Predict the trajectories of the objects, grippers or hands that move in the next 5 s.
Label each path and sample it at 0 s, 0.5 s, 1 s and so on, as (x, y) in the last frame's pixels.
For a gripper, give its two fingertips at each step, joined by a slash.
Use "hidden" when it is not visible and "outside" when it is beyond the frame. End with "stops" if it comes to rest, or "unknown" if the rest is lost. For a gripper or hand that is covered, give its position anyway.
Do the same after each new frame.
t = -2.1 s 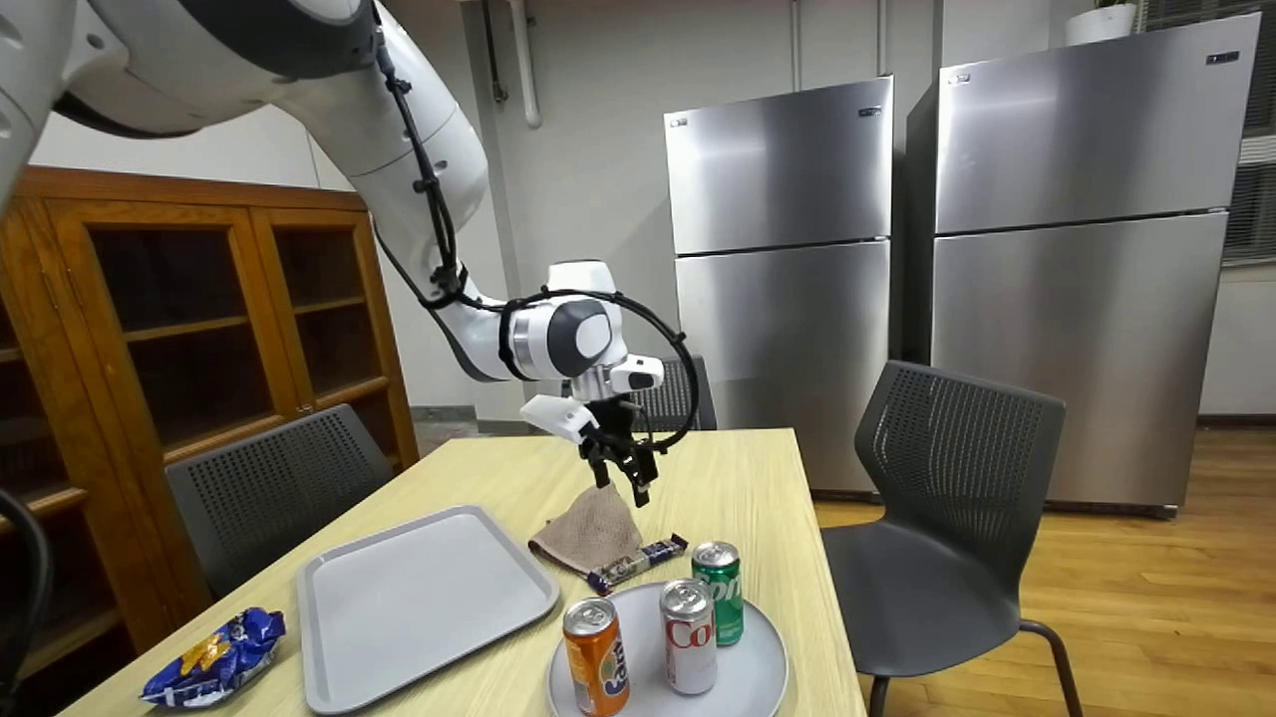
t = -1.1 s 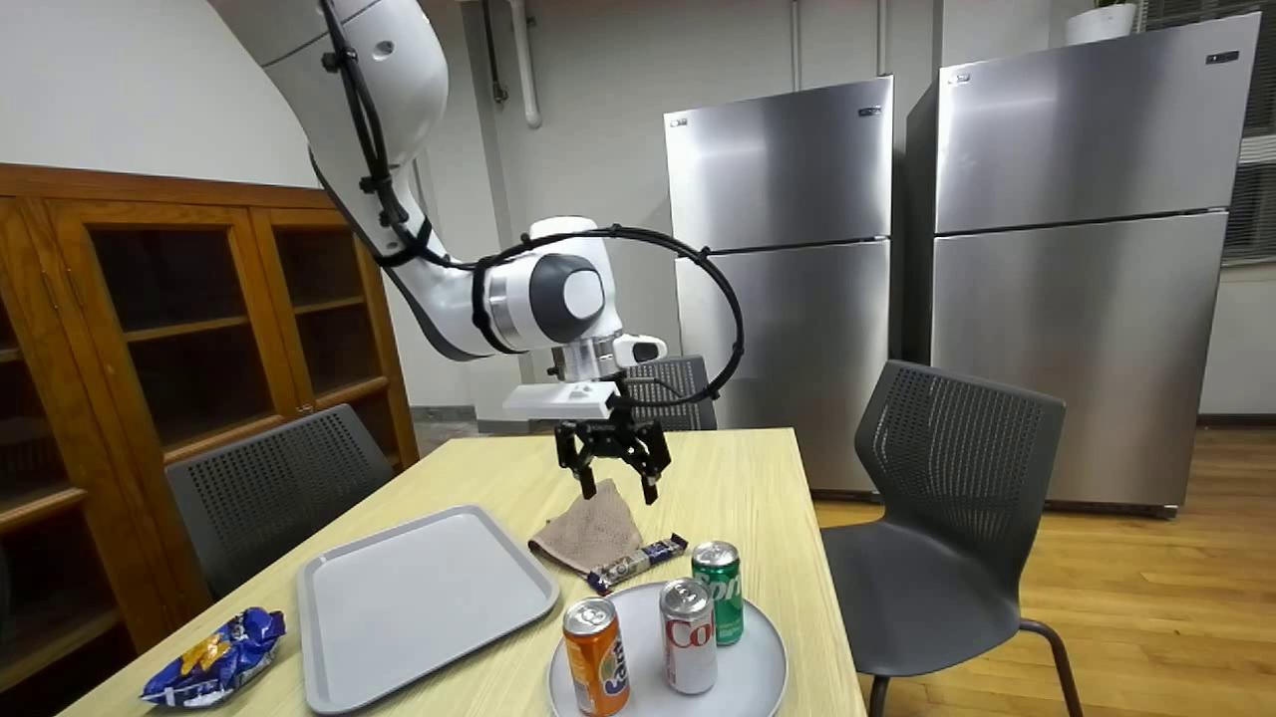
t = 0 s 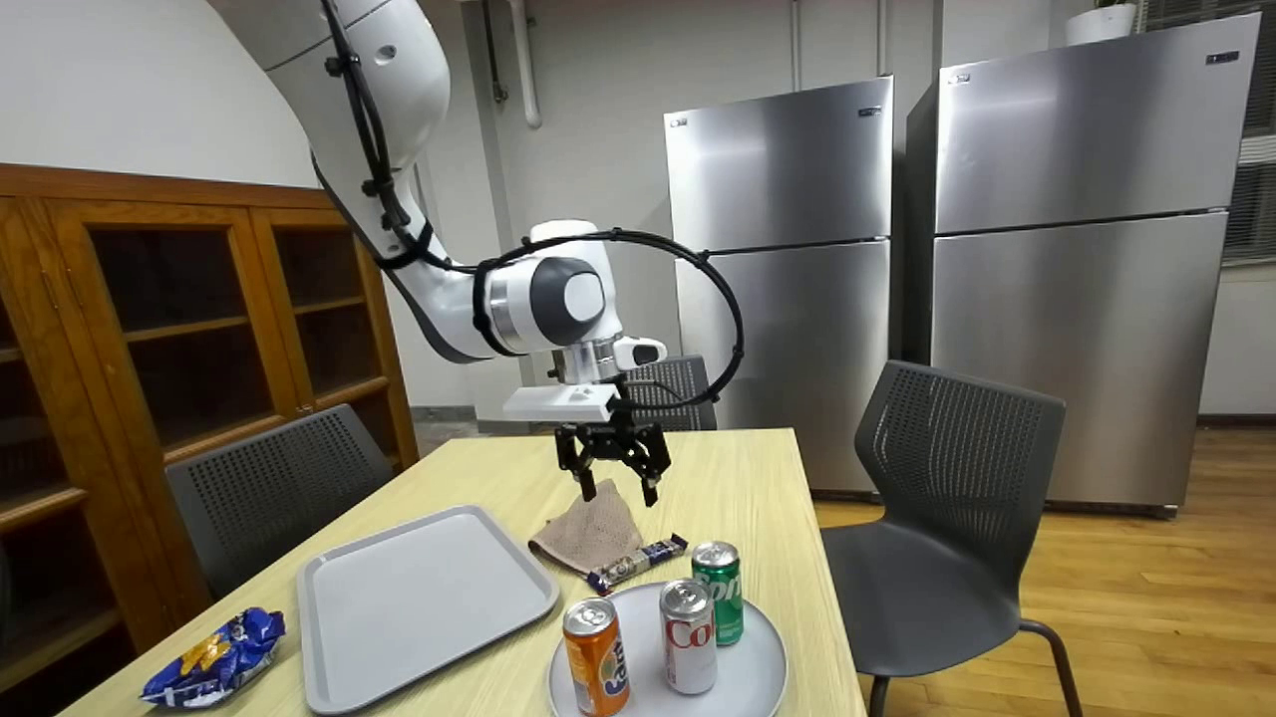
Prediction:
orange Fanta can: (596, 657) (596, 657) (596, 657) (596, 657) (596, 657) (596, 657) (596, 657) (597, 657) (602, 657) (602, 655) (568, 621)
gripper: (652, 502)/(593, 500) (651, 510)/(592, 507) (656, 516)/(592, 513) (637, 541)/(567, 538) (626, 576)/(552, 575) (635, 593)/(558, 594) (637, 615)/(560, 616) (636, 629)/(560, 630) (631, 634)/(578, 635) (631, 634)/(579, 635) (616, 602)/(567, 601)

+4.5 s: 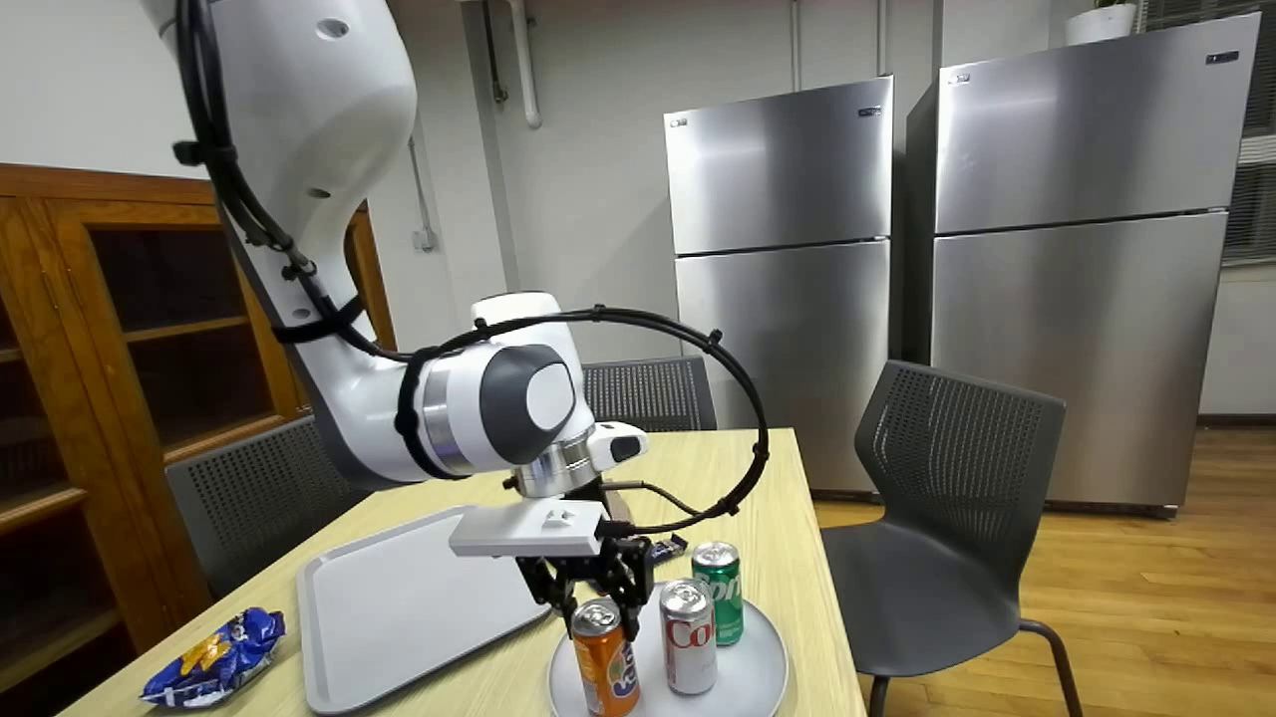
orange Fanta can: (604, 657) (571, 623) (537, 589) (499, 561) (443, 560) (400, 564) (373, 573) (358, 583) (363, 596) stops
gripper: (631, 634)/(579, 635) (618, 606)/(569, 605) (578, 558)/(532, 557) (523, 539)/(477, 541) (463, 533)/(416, 538) (421, 540)/(374, 548) (397, 548)/(351, 556) (379, 556)/(333, 566) (385, 568)/(339, 579) (394, 542)/(329, 556) (412, 491)/(349, 501)

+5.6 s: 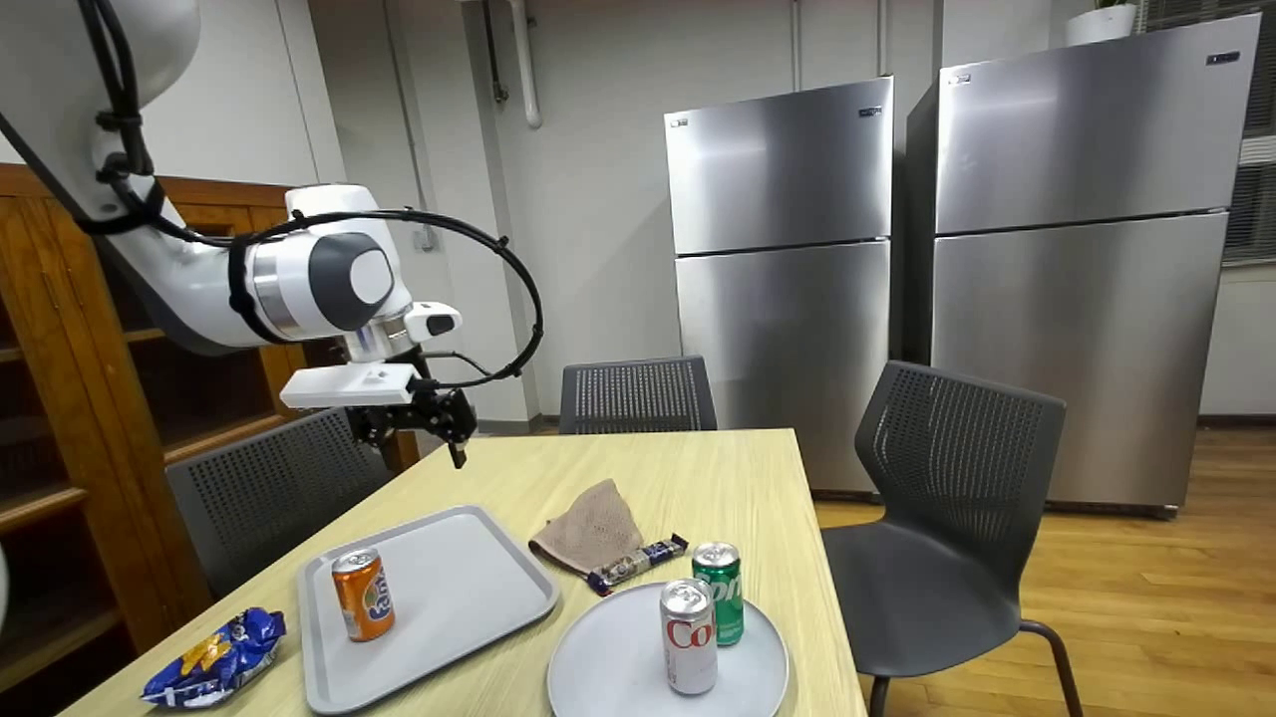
gripper: (460, 462)/(397, 467) (519, 466)/(454, 470) (576, 475)/(509, 475) (634, 489)/(566, 482) (684, 501)/(617, 491) (713, 517)/(650, 505) (739, 535)/(677, 522) (744, 551)/(682, 539) (745, 570)/(683, 557) (745, 573)/(685, 560) (737, 576)/(695, 567)

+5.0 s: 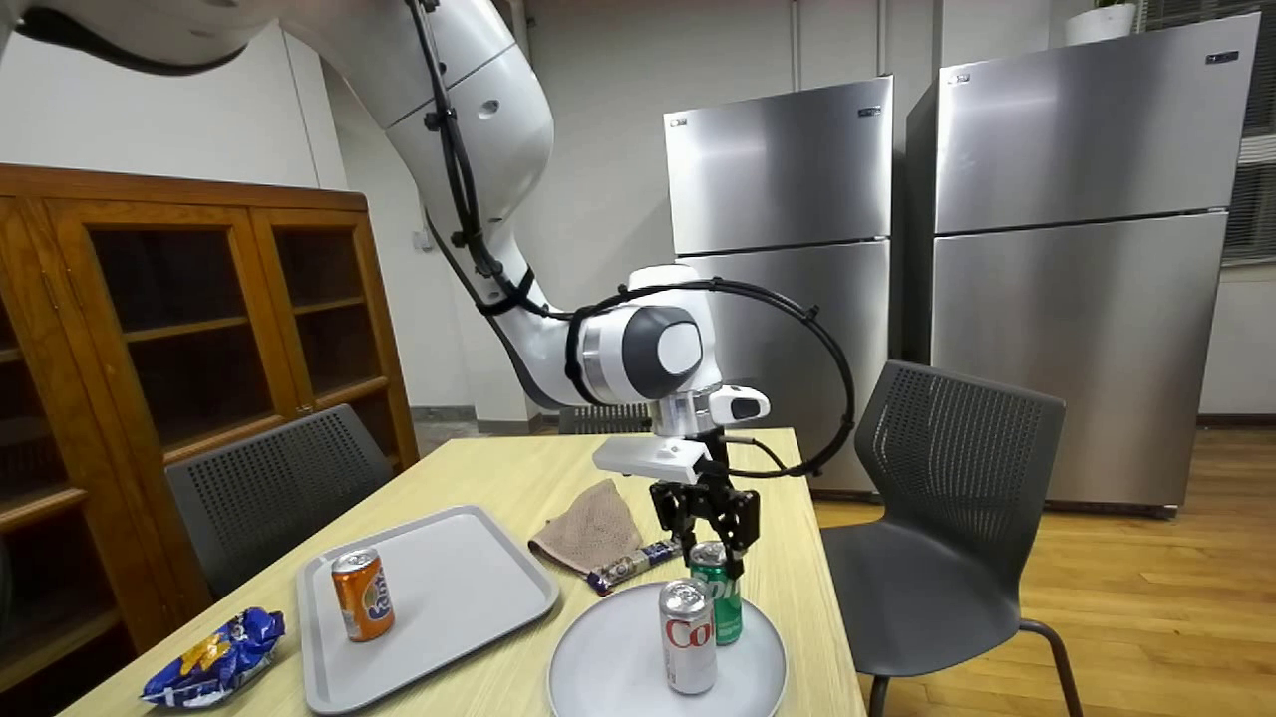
green Sprite can: (716, 594) (709, 569) (663, 542) (606, 514) (550, 498) (497, 501) (468, 511) (452, 519) (440, 530) (433, 542) (436, 549)
gripper: (737, 576)/(695, 567) (731, 556)/(690, 549) (691, 505)/(650, 501) (626, 481)/(587, 480) (570, 478)/(531, 479) (514, 482)/(474, 484) (483, 490)/(444, 493) (472, 498)/(433, 502) (457, 509)/(419, 514) (451, 519)/(413, 525) (457, 518)/(408, 524)

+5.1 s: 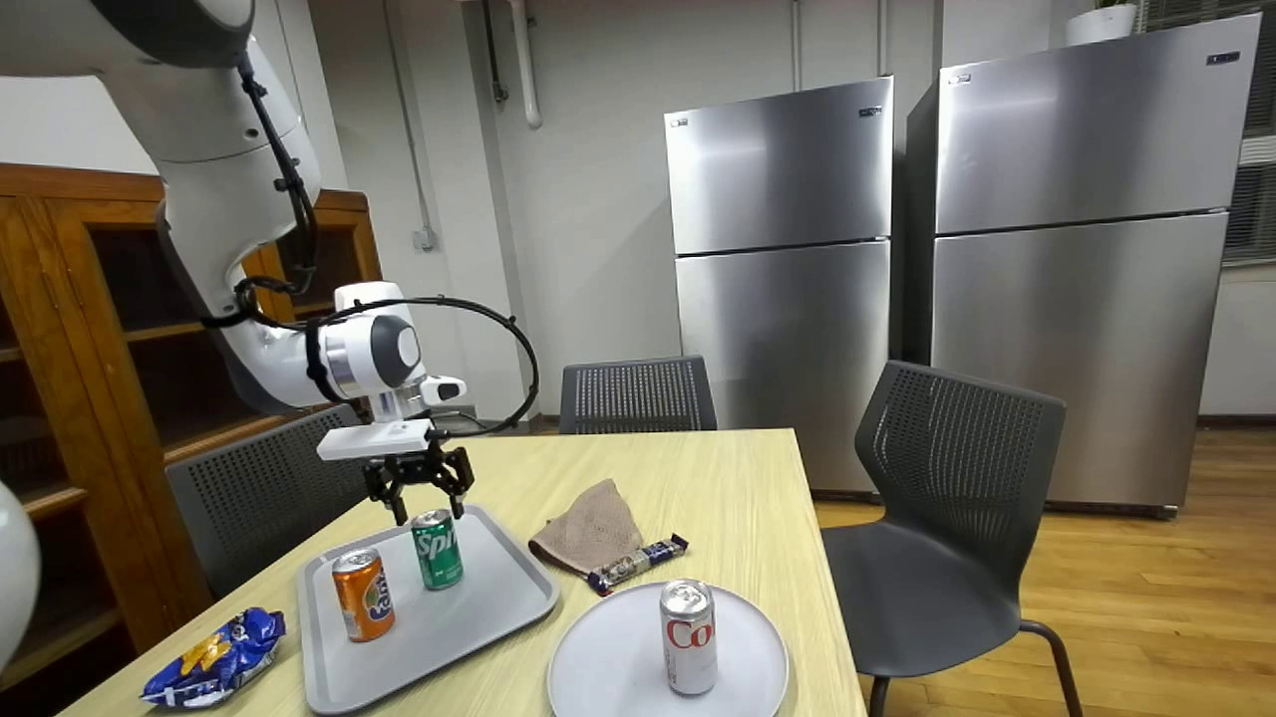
gripper: (459, 515)/(406, 522) (457, 473)/(400, 483) (468, 446)/(408, 457) (485, 445)/(423, 456) (484, 446)/(422, 457) (499, 443)/(437, 454) (530, 435)/(466, 447) (568, 448)/(502, 462) (626, 477)/(555, 488) (680, 508)/(607, 514) (692, 543)/(621, 540)

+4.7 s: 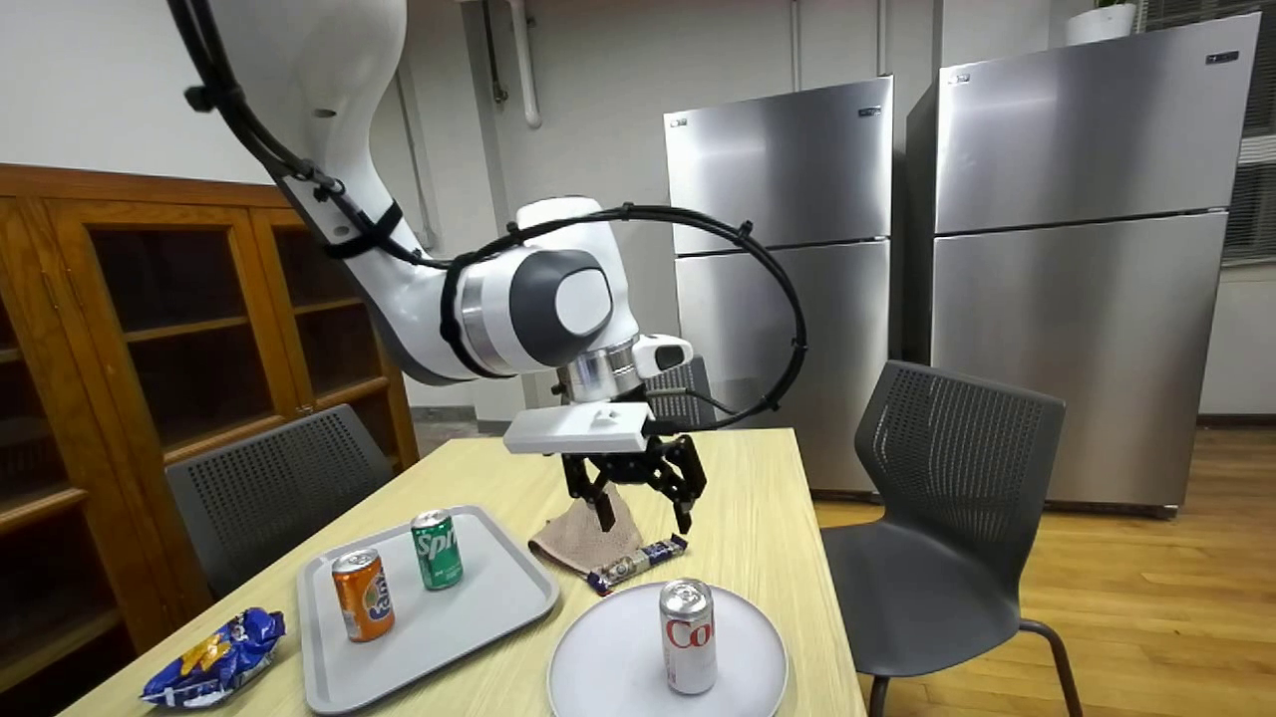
silver Diet Coke can: (688, 635) (688, 635) (688, 635) (688, 635) (688, 635) (688, 635) (688, 635) (687, 635) (686, 635) (672, 616) (617, 564)
gripper: (685, 527)/(612, 528) (709, 551)/(639, 545) (743, 581)/(672, 569) (736, 595)/(667, 581) (721, 610)/(653, 596) (719, 613)/(652, 599) (716, 615)/(650, 598) (715, 623)/(650, 602) (713, 623)/(664, 606) (706, 616)/(662, 602) (646, 539)/(603, 536)

